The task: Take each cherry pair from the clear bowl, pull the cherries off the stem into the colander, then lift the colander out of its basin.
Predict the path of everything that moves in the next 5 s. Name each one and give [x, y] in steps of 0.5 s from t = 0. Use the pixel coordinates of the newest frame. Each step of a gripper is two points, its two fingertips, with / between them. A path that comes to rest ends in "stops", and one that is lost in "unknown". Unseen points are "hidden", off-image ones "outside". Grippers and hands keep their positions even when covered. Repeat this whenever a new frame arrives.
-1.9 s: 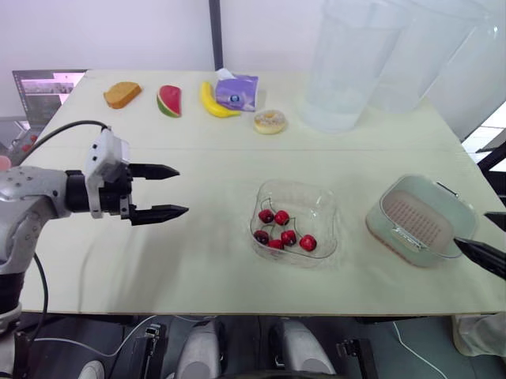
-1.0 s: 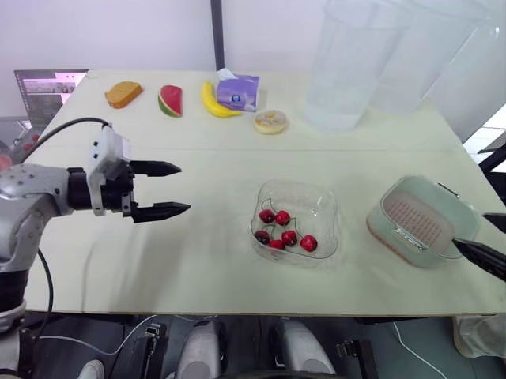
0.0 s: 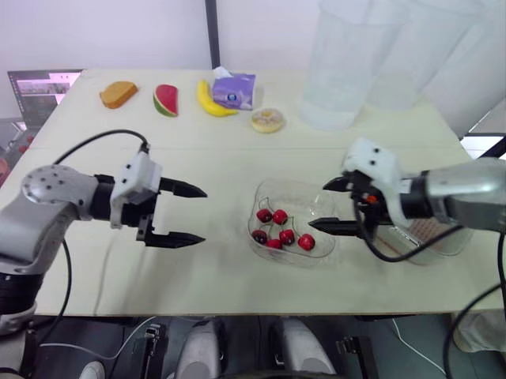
clear plastic bowl: [293, 222] [296, 222] [304, 217] stops
red cherry: [306, 242] [311, 242] [314, 240] [309, 240] hidden [310, 189] [308, 190] [306, 191] [308, 191] [303, 189] [290, 184]
red cherry: [287, 237] [292, 237] [295, 232] [294, 227] [304, 203] [296, 190] [285, 190] [283, 195] [281, 194] [275, 191] [264, 182]
red cherry: [280, 217] [283, 217] [290, 212] [293, 209] stops
red cherry: [264, 215] [267, 216] [275, 207] stops
dark and red cherry pair: [266, 238] [271, 239] [276, 231] [273, 226] stops
green forked cherry stem: [294, 227] [299, 226] hidden hidden [315, 178] [303, 176] [294, 177] [293, 179] [289, 180] [282, 178] [270, 171]
green forked cherry stem: [266, 204] [269, 205] [279, 197] [282, 196] [283, 195] [283, 195] hidden hidden hidden hidden hidden
left gripper: [207, 196]/[206, 239] [213, 201]/[210, 245] [220, 194]/[217, 241] [223, 186]/[224, 232] [229, 167]/[233, 209] [264, 158]/[272, 194] [292, 156]/[303, 185] [297, 162]/[306, 183] [297, 171]/[301, 180] [293, 173]/[294, 176] [282, 166]/[283, 168]
right gripper: [323, 188]/[308, 223] [310, 210]/[304, 242] [313, 222]/[309, 249] [312, 229]/[309, 240] [321, 204]/[319, 215] [313, 187]/[314, 200] [304, 184]/[306, 198] [304, 185]/[305, 200] [304, 184]/[305, 199] [299, 181]/[298, 200] [289, 173]/[281, 201]

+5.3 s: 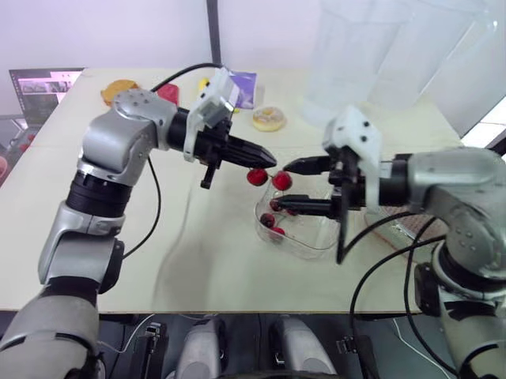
red cherry: [281, 181] [283, 184] [287, 187] [305, 196] [440, 208] [437, 221] hidden hidden hidden hidden hidden
red cherry: [257, 176] [260, 177] [260, 177] [260, 174] [259, 172] [261, 171] [265, 170] [270, 170] [273, 175] [276, 182] [330, 189]
green forked cherry stem: [263, 167] [265, 168] [266, 169] [267, 166] [267, 163] [268, 162] [272, 160] [275, 158] [279, 160] [283, 163] [280, 167]
left gripper: [276, 162]/[277, 164] [279, 161]/[280, 164] [280, 162]/[280, 165] [279, 158]/[279, 161] [277, 153]/[278, 156] [279, 152]/[279, 155] [283, 151]/[284, 154] [288, 149]/[289, 153] [289, 151]/[290, 153] [289, 152]/[290, 155] [285, 156]/[285, 158]
right gripper: [283, 168]/[270, 202] [282, 171]/[271, 192] [285, 178]/[275, 194] [303, 189]/[293, 203] [437, 203]/[428, 212] [452, 195]/[432, 204] [380, 180]/[355, 195] [295, 164]/[267, 186] [277, 168]/[256, 185] [276, 176]/[264, 185] [329, 183]/[317, 191]

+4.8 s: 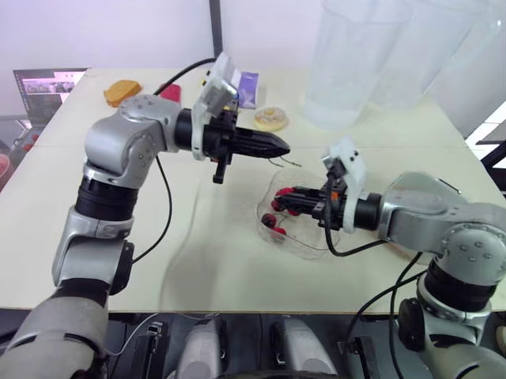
red cherry: hidden [417, 216] hidden [416, 212] hidden hidden hidden [417, 206] hidden hidden hidden
red cherry: [285, 196] [397, 179] [404, 221] hidden hidden hidden hidden hidden hidden hidden hidden
green forked cherry stem: [284, 160] [274, 177] [279, 178] [264, 180] [214, 186] [149, 203] hidden hidden hidden hidden hidden
left gripper: [289, 148]/[290, 151] [277, 167]/[278, 170] [284, 167]/[285, 171] [269, 169]/[269, 171] [218, 173]/[220, 176] [154, 176]/[168, 183] [164, 179]/[174, 199] [191, 183]/[195, 219] [206, 184]/[207, 226] [213, 183]/[214, 225] [219, 183]/[221, 224]
right gripper: [285, 189]/[274, 198] [395, 174]/[382, 180] [410, 201]/[398, 204] [375, 172]/[345, 203] [330, 201]/[310, 242] [325, 197]/[307, 237] [340, 201]/[319, 238] [359, 206]/[336, 240] [352, 207]/[330, 236] [328, 205]/[310, 229] [304, 203]/[290, 221]

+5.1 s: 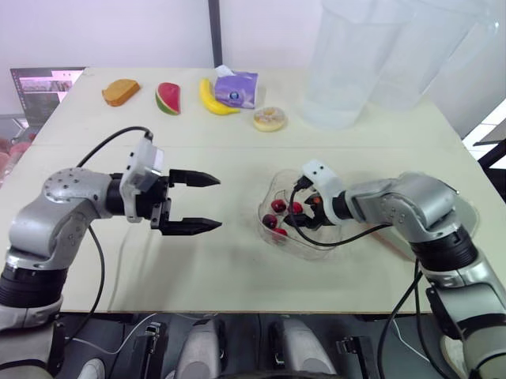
red cherry: [295, 208] [293, 202] [291, 196] [289, 189] [290, 189] [290, 189] [290, 189] [287, 191] [283, 193] [284, 195] [289, 196]
red cherry: [278, 205] [275, 202] [271, 198] [267, 194] [267, 195] [266, 196] [265, 197] [262, 194] [260, 192] [262, 192] [267, 194]
green forked cherry stem: [282, 196] [277, 188] [272, 181] [266, 174] [267, 175] [267, 177] [267, 178] [264, 178] [262, 177] [264, 178] [269, 179]
left gripper: [221, 182]/[222, 224] [225, 169]/[228, 203] [228, 155]/[233, 181] [232, 141]/[239, 159] [247, 151]/[251, 163] [261, 160]/[264, 167] [273, 167]/[273, 170] [272, 167]/[272, 170] [272, 167]/[272, 170] [275, 167]/[274, 170] [280, 165]/[280, 168]
right gripper: [299, 202]/[285, 220] [295, 195]/[284, 211] [292, 188]/[282, 203] [289, 181]/[280, 195] [288, 181]/[280, 195] [288, 181]/[281, 195] [288, 180]/[280, 196] [286, 176]/[275, 202] [285, 172]/[269, 207] [286, 176]/[271, 206] [289, 185]/[278, 202]

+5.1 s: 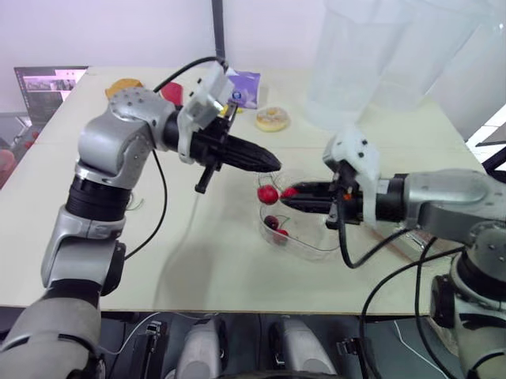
red cherry: [290, 196] [307, 206] [308, 198] [299, 196] [299, 195] [300, 192] [299, 191] [301, 193] [316, 209] [423, 194] [413, 211]
red cherry: [268, 194] [283, 205] [281, 199] [273, 198] [273, 196] [272, 192] [273, 189] [273, 187] [268, 178] [266, 174] [270, 177]
green forked cherry stem: [270, 179] [289, 192] [287, 185] [280, 184] [279, 182] [279, 180] [279, 178] [279, 175] [277, 166] [274, 161] [278, 163]
left gripper: [281, 165]/[281, 168] [281, 163]/[280, 166] [280, 158]/[275, 185] [293, 170]/[290, 187] [292, 178]/[292, 181] [292, 174]/[291, 177] [293, 171]/[292, 174] [292, 169]/[292, 172] [286, 159]/[286, 161] [283, 153]/[283, 156] [287, 155]/[287, 158]
right gripper: [289, 187]/[280, 201] [307, 198]/[297, 209] [307, 189]/[297, 202] [299, 188]/[289, 201] [299, 186]/[289, 199] [301, 182]/[287, 201] [302, 178]/[283, 208] [303, 185]/[291, 197] [318, 203]/[306, 212] [424, 190]/[411, 197] [359, 169]/[337, 188]

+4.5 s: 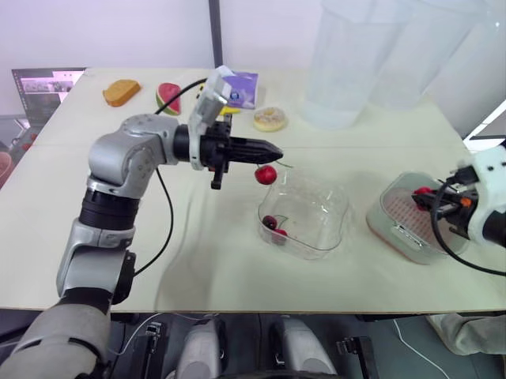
red cherry: [423, 194] [413, 211] hidden hidden hidden [401, 205] [401, 204] [400, 202] hidden hidden hidden
red cherry: [266, 174] [270, 177] [273, 178] [275, 177] [284, 190] [348, 203] [427, 209] [428, 236] hidden hidden hidden
green forked cherry stem: [274, 161] [278, 163] [281, 164] [283, 165] [284, 166] [283, 168] [279, 169] [251, 173] [180, 184] [132, 199] [124, 208]
left gripper: [283, 153]/[283, 156] [287, 155]/[287, 158] [291, 157]/[291, 160] [293, 158]/[293, 161] [292, 158]/[292, 161] [289, 157]/[289, 160] [286, 158]/[286, 161] [259, 164]/[259, 166] [188, 176]/[187, 178] [138, 181]/[145, 188] [155, 181]/[164, 203]
right gripper: [424, 190]/[411, 197] [359, 169]/[337, 188] [306, 163]/[281, 187] [279, 168]/[259, 187] [287, 185]/[273, 198] [349, 200]/[336, 211] [435, 189]/[410, 200] [421, 191]/[388, 211] [352, 193]/[329, 227] [311, 194]/[293, 237] [317, 194]/[299, 233]

